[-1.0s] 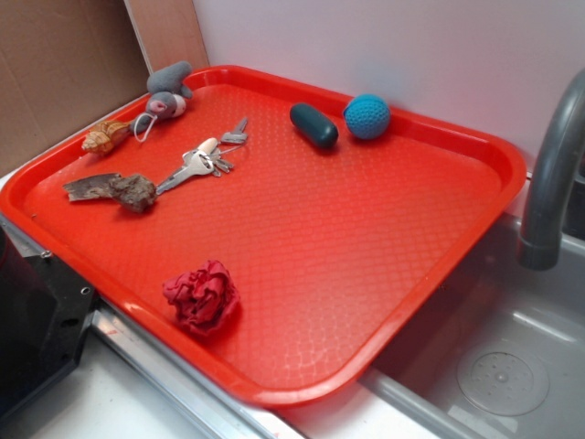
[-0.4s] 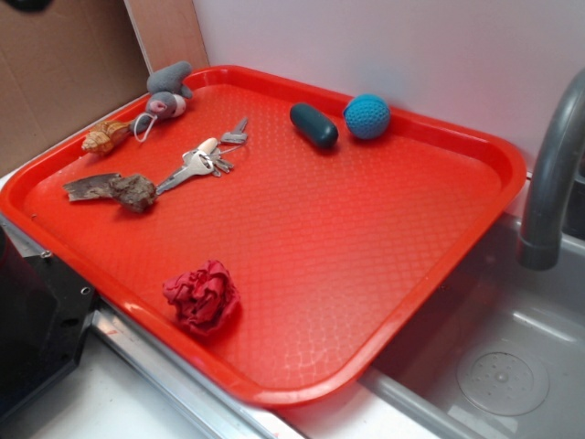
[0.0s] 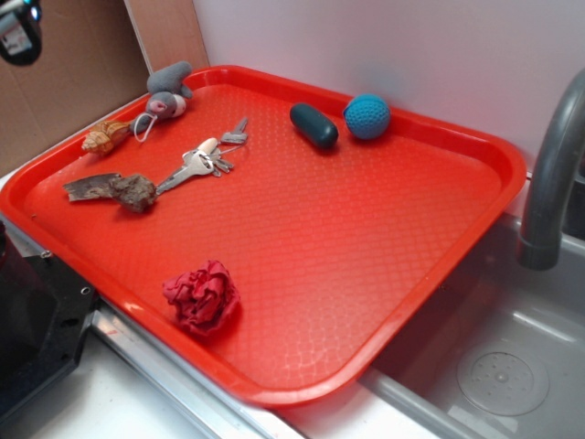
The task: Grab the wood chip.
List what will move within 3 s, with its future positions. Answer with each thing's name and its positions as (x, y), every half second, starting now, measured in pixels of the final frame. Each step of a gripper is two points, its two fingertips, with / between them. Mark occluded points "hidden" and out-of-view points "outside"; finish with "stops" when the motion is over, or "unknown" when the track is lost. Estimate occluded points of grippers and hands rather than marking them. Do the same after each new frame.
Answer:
flat brown wood chip: (92, 187) (92, 187) (92, 187) (93, 187) (88, 182) (74, 147) (66, 84)
robot's right gripper: (38, 27)/(42, 55) (65, 90)/(56, 129) (99, 137)/(87, 176) (111, 176)/(95, 217) (126, 182)/(115, 212) (97, 153)/(92, 178) (113, 46)/(127, 67)

